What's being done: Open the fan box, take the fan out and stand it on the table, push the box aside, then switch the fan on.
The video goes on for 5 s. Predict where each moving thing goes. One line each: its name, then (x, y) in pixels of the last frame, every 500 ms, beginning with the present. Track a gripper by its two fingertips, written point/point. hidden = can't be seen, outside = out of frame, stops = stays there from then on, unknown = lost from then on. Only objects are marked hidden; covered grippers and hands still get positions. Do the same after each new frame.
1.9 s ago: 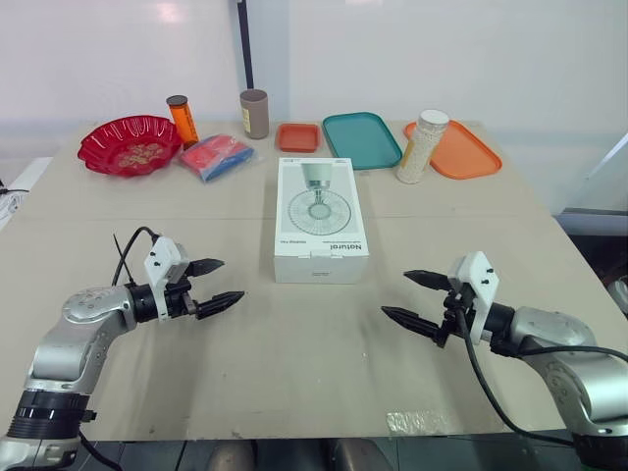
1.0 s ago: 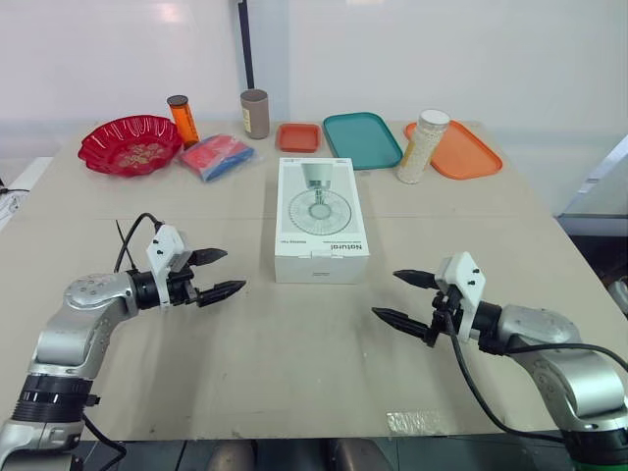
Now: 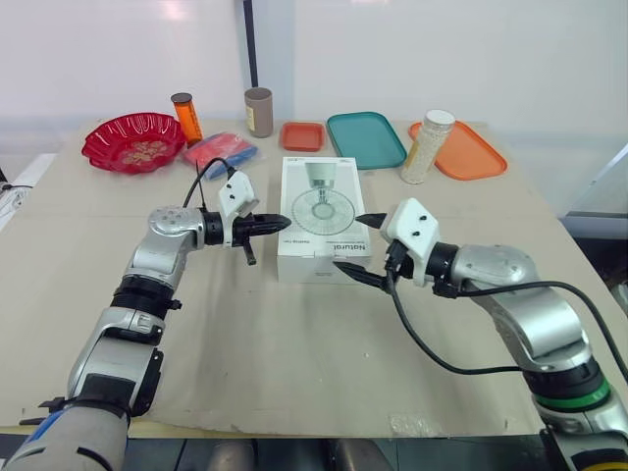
left gripper: (289, 219)/(291, 223) (291, 219)/(294, 223) (292, 219)/(295, 223) (296, 220)/(299, 224) (296, 221)/(299, 225) (294, 221)/(297, 225) (294, 219)/(297, 223) (294, 218)/(297, 222) (296, 219)/(299, 223) (296, 212)/(299, 216) (296, 200)/(299, 204)
right gripper: (354, 219)/(333, 262) (342, 215)/(322, 257) (346, 215)/(321, 253) (362, 206)/(334, 239) (366, 219)/(341, 253) (364, 248)/(343, 286) (366, 282)/(350, 323) (387, 279)/(366, 314) (373, 281)/(344, 318) (368, 254)/(343, 288) (360, 227)/(337, 253)

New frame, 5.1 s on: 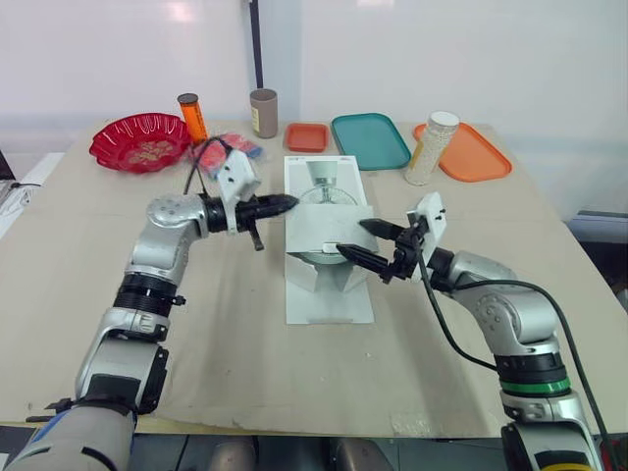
left gripper: (296, 198)/(299, 202) (305, 223)/(308, 227) (305, 226)/(308, 230) (305, 226)/(308, 230) (305, 226)/(308, 230) (305, 225)/(308, 229) (306, 225)/(309, 229) (305, 225)/(308, 229) (304, 225)/(307, 229) (312, 229)/(314, 233) (321, 234)/(324, 238)
right gripper: (358, 222)/(336, 246) (352, 222)/(337, 236) (344, 268)/(339, 275) (340, 266)/(337, 272) (338, 249)/(335, 256) (358, 260)/(356, 265) (386, 262)/(384, 266) (377, 263)/(375, 268) (368, 265)/(366, 270) (363, 251)/(361, 256) (360, 234)/(358, 238)

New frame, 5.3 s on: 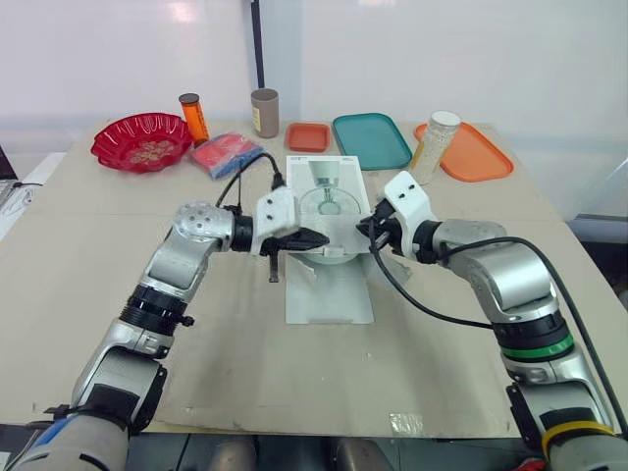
left gripper: (327, 237)/(330, 241) (308, 267)/(309, 270) (287, 266)/(288, 270) (284, 257)/(286, 260) (281, 247)/(283, 250) (278, 263)/(281, 266) (280, 264)/(283, 267) (283, 256)/(286, 260) (286, 266)/(289, 270) (275, 268)/(303, 274) (300, 278)/(308, 274)

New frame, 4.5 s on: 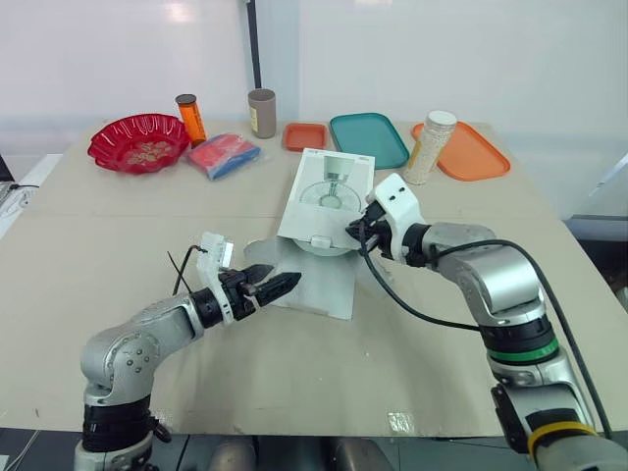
left gripper: (274, 267)/(302, 274) (300, 278)/(308, 275) (299, 277)/(306, 271) (307, 270)/(314, 263) (314, 264)/(321, 255) (322, 258)/(329, 247) (325, 253)/(331, 242) (326, 249)/(331, 242) (317, 274)/(322, 269) (313, 283)/(319, 276) (317, 269)/(323, 257)
right gripper: (347, 226)/(344, 230) (352, 225)/(349, 229) (357, 225)/(354, 229) (357, 221)/(354, 225) (357, 218)/(354, 222) stops

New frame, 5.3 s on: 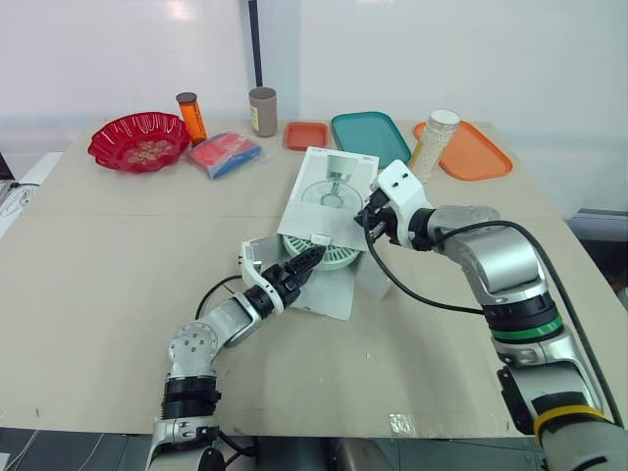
mint green desk fan: (327, 232) (327, 233) (327, 236) (321, 243) (316, 250) (310, 256) (304, 263) (301, 267) stops
left gripper: (319, 260)/(326, 246) (321, 259)/(326, 248) (319, 259)/(324, 251) (304, 266)/(309, 257) (291, 273)/(296, 262) (282, 277)/(287, 266) (274, 281)/(278, 270) (265, 287)/(269, 276) (254, 296)/(259, 283) (263, 282)/(268, 270) (268, 281)/(272, 268)

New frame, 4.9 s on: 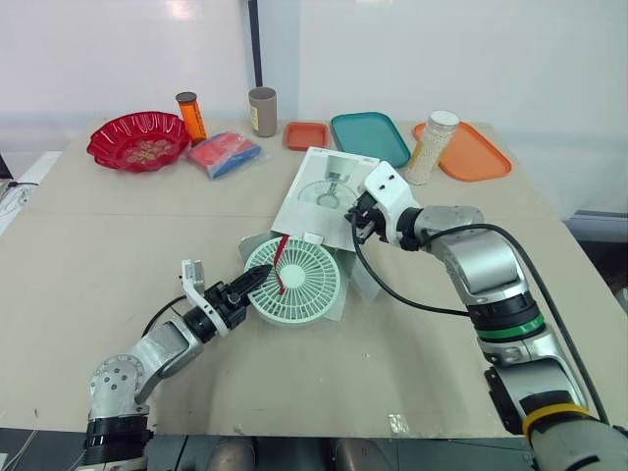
mint green desk fan: (302, 266) (301, 279) (299, 282) (298, 283) (298, 284) (299, 283) (301, 283) (307, 285) stops
left gripper: (269, 278)/(273, 265) (266, 293)/(271, 282) (257, 301)/(262, 288) (232, 291)/(239, 284) (192, 271)/(209, 293) (202, 278)/(217, 284) (225, 291)/(233, 270) (248, 299)/(255, 265) (251, 288)/(255, 274) (260, 293)/(265, 282) (271, 294)/(278, 286)
right gripper: (346, 213)/(344, 217) (346, 213)/(344, 217) (345, 212)/(343, 216) (345, 211)/(343, 215) (341, 208)/(337, 214) (349, 229)/(346, 236) (361, 256)/(358, 265) (372, 280)/(370, 288) (376, 281)/(374, 289) stops

